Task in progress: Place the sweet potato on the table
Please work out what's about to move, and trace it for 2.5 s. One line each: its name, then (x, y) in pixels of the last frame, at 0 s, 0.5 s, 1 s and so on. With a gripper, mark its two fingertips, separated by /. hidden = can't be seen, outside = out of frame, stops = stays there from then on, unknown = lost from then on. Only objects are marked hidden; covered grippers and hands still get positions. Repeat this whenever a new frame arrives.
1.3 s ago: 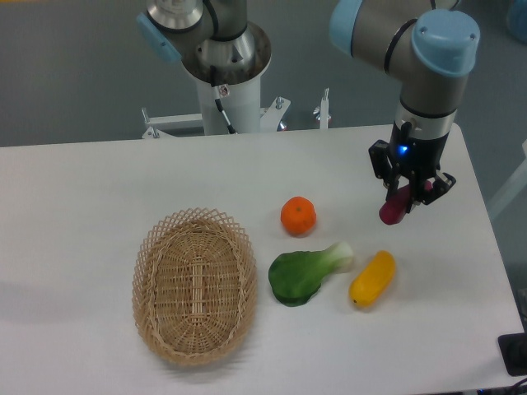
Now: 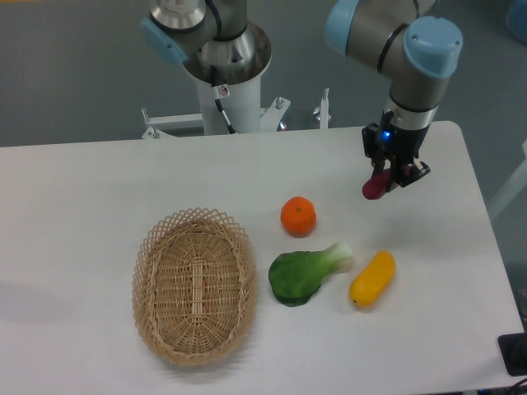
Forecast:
purple sweet potato: (381, 183) (378, 190) (375, 197) (373, 204) (376, 207) (376, 207)
robot gripper: (376, 176)/(390, 189) (373, 181)/(389, 195) (370, 185)/(387, 202) (371, 186)/(393, 207) (387, 179)/(423, 210) (400, 182)/(446, 211)

